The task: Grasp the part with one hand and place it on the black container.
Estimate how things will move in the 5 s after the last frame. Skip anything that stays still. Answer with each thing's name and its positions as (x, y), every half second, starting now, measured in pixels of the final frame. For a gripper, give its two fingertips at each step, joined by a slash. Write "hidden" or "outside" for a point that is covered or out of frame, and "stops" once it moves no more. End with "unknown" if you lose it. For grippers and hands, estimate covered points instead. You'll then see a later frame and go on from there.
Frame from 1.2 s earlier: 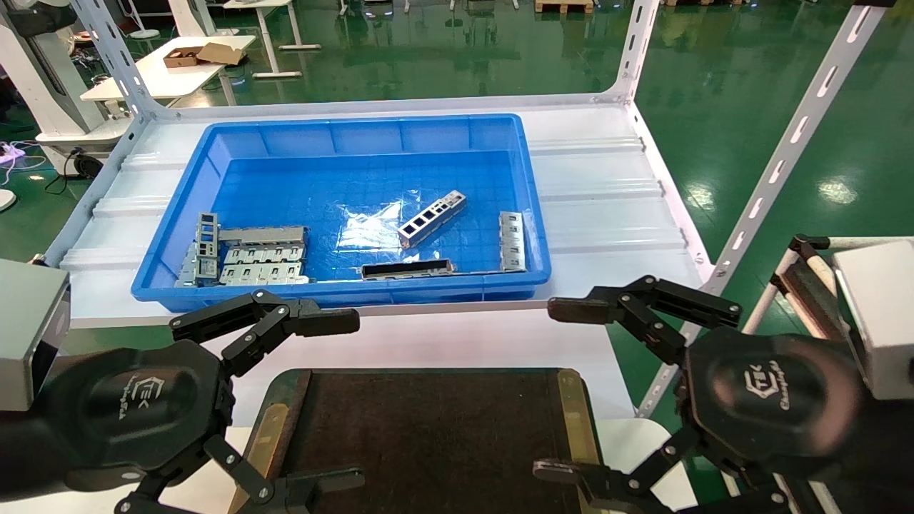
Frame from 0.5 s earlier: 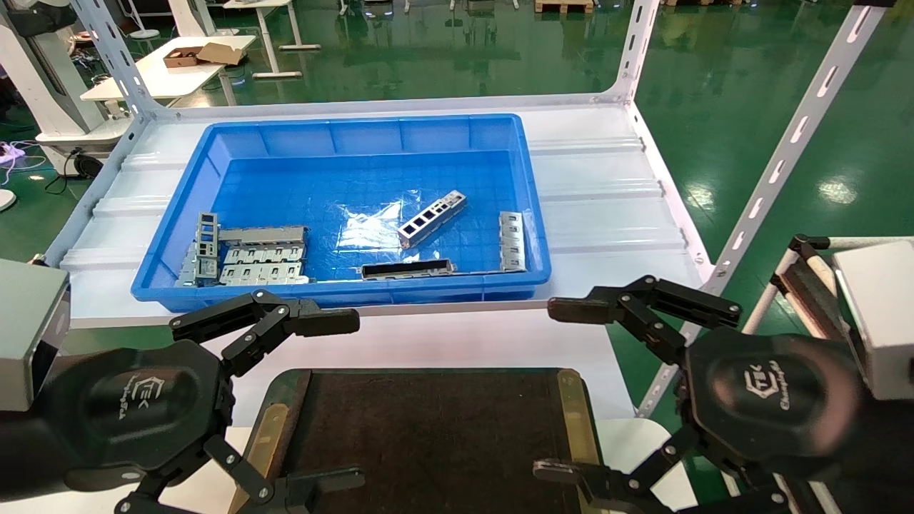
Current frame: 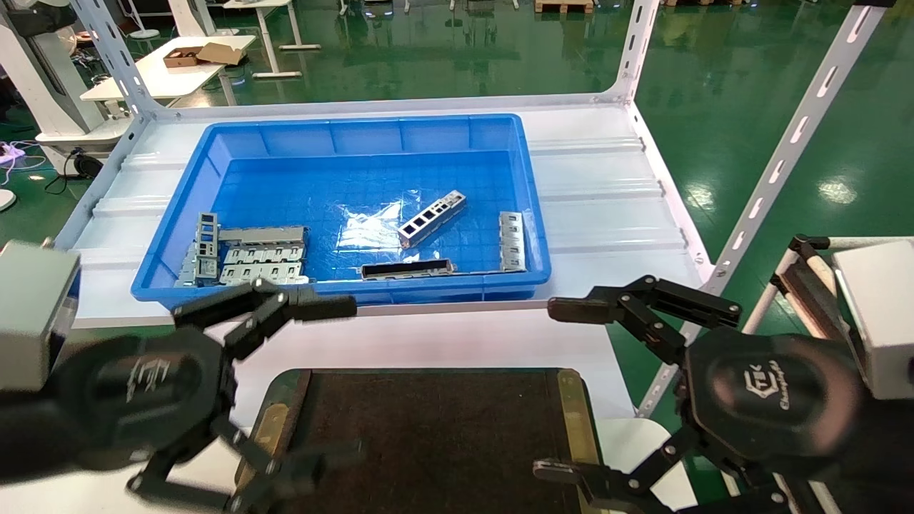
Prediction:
perforated metal bracket: (431, 218) (431, 218) (431, 218) (431, 218) (431, 218) (431, 218) (433, 208) (442, 173) (459, 186) (468, 280) (469, 357)
robot's left gripper: (352, 423)/(343, 311) (411, 278)/(380, 212) (456, 195)/(416, 157) (460, 205)/(420, 176) (444, 226)/(406, 200) (437, 228)/(408, 210) (430, 223)/(417, 216) (438, 180)/(429, 175) (452, 195)/(444, 187) (454, 289)/(447, 281) (454, 397)/(445, 389)
robot's right gripper: (548, 471)/(548, 308) (548, 471)/(548, 308) (548, 471)/(548, 308) (548, 471)/(548, 308) (545, 465)/(545, 310) (531, 440)/(533, 326) (518, 401)/(520, 355) (517, 383)/(517, 372) stops

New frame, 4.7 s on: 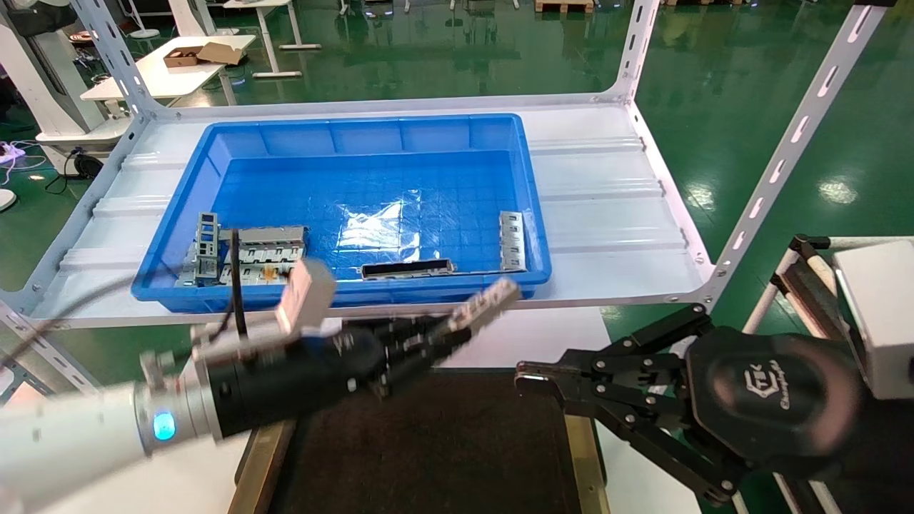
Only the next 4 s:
perforated metal bracket: (471, 317) (467, 383) (461, 407) (449, 407) (440, 413) (440, 417) (445, 423) stops
robot's left gripper: (453, 333)/(445, 325) (457, 418)/(448, 412) (462, 416)/(453, 415) (453, 411)/(444, 413) (443, 420)/(435, 422) (441, 426)/(432, 428) (451, 417)/(436, 419) (443, 407)/(412, 403) (416, 421)/(377, 402)
robot's right gripper: (517, 382)/(517, 374) (517, 382)/(517, 374) (517, 382)/(517, 374) (517, 382)/(517, 374) (517, 382)/(517, 374) (517, 382)/(517, 373) (517, 395)/(519, 360) (527, 432)/(529, 332) (542, 462)/(543, 312)

